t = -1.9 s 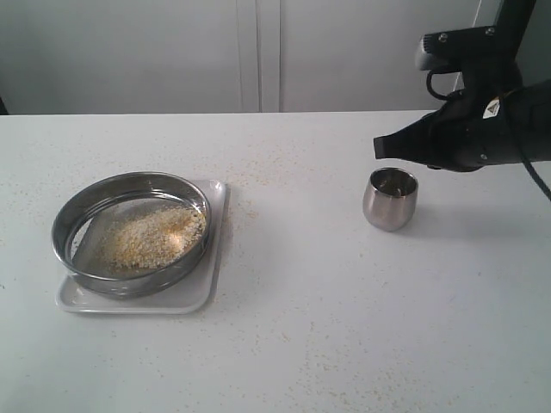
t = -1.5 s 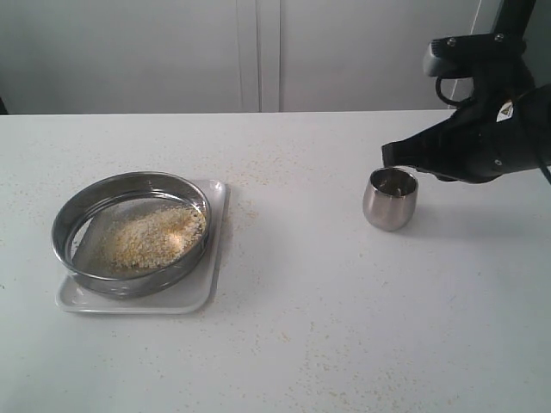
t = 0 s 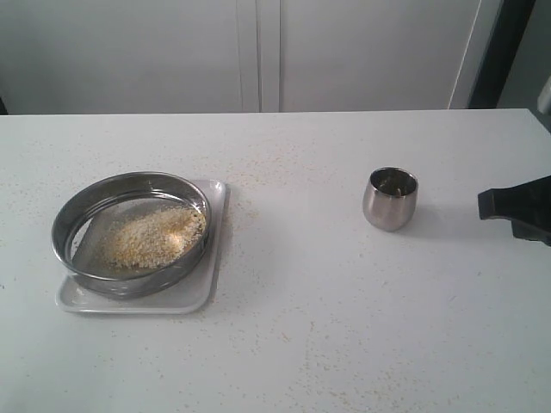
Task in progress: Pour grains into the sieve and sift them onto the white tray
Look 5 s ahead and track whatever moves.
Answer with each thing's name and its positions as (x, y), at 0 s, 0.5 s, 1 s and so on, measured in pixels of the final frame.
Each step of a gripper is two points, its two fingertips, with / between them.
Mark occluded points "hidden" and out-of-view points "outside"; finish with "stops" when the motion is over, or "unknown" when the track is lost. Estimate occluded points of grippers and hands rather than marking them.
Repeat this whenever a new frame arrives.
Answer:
robot's left gripper: outside outside outside outside outside outside outside outside outside outside (2, 159)/(6, 158)

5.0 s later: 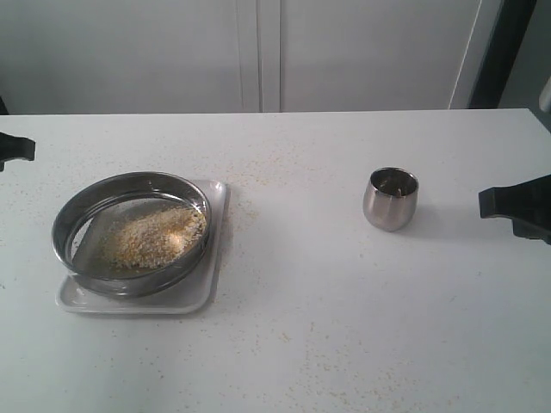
round metal sieve: (132, 234) (132, 234) (132, 234) (132, 234) (132, 234) (132, 234) (132, 234) (130, 231) (124, 223) (114, 203) (112, 190)
robot's left gripper: (2, 159)/(6, 158) (24, 180)/(27, 180) (65, 196)/(69, 196) (55, 205)/(82, 203) (62, 226)/(88, 225) (63, 233)/(86, 232) (70, 232)/(83, 231) (70, 228)/(79, 227) (61, 211)/(69, 211) (56, 196)/(64, 195) (49, 194)/(57, 193)

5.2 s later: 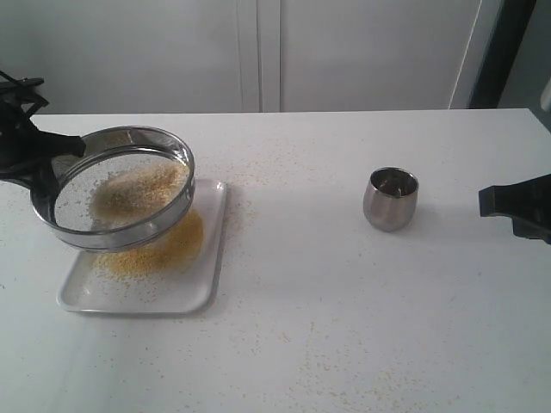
round metal sieve: (113, 188) (120, 188) (126, 201) (124, 209) (118, 215) (106, 236) (110, 209) (114, 216) (118, 223) (124, 209) (114, 187)
robot's left gripper: (50, 192)/(57, 191) (55, 203)/(62, 202) (75, 210)/(83, 208) (58, 210)/(65, 209) (49, 213)/(57, 213) (35, 227)/(43, 226) (38, 205)/(47, 204) (38, 215)/(47, 215) (32, 204)/(40, 203) (43, 229)/(51, 227) (19, 223)/(28, 222)

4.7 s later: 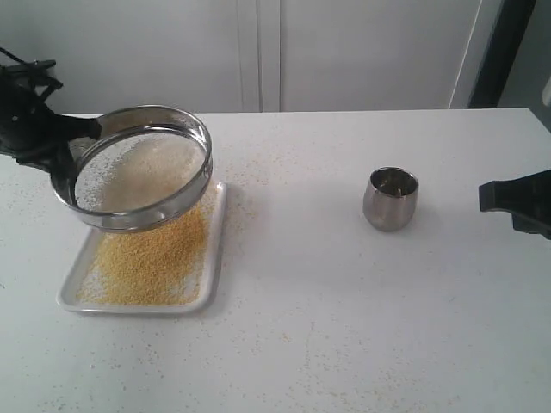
round metal sieve: (132, 169) (102, 200) (98, 173) (111, 188) (123, 199) (106, 194) (147, 203) (118, 191) (143, 211) (151, 218) (150, 218)
robot's left gripper: (67, 178)/(74, 177) (31, 200)/(39, 199) (31, 183)/(39, 181) (41, 209)/(49, 207) (81, 203)/(88, 203) (59, 204)/(67, 203) (54, 210)/(62, 208) (72, 202)/(80, 201) (61, 212)/(68, 210) (95, 216)/(102, 214) (88, 216)/(96, 215)

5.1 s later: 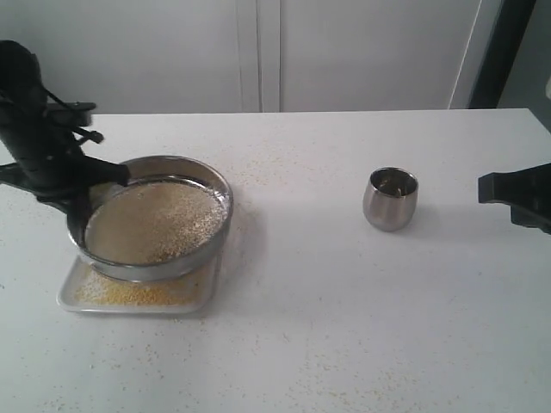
round metal sieve: (150, 219) (107, 201) (136, 194) (138, 205) (136, 217) (199, 239) (261, 276) (299, 290) (330, 294) (342, 295) (343, 295)
robot's left gripper: (73, 213)/(81, 212) (42, 206)/(50, 204) (75, 199)/(83, 197) (75, 204)/(82, 203) (69, 217)/(77, 216) (127, 229)/(134, 229) (199, 246)/(206, 246) (250, 253)/(257, 254) (285, 245)/(292, 246) stops

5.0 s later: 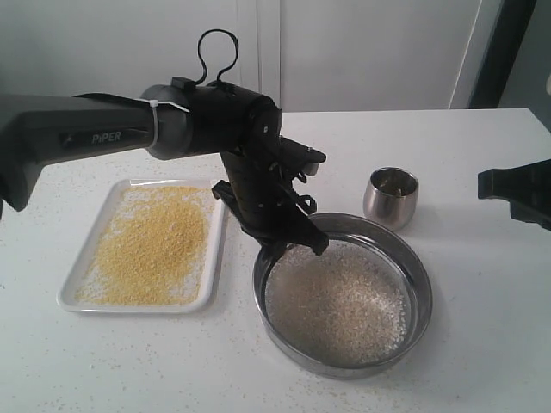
robot's left gripper: (285, 241)/(292, 243) (285, 249)/(291, 251) (284, 253)/(291, 255) (273, 247)/(303, 258) (274, 240)/(304, 252) (279, 216)/(309, 226) (293, 209)/(296, 210) (217, 199)/(220, 199) (138, 186)/(141, 186) (84, 166)/(87, 166) (14, 176)/(18, 175)

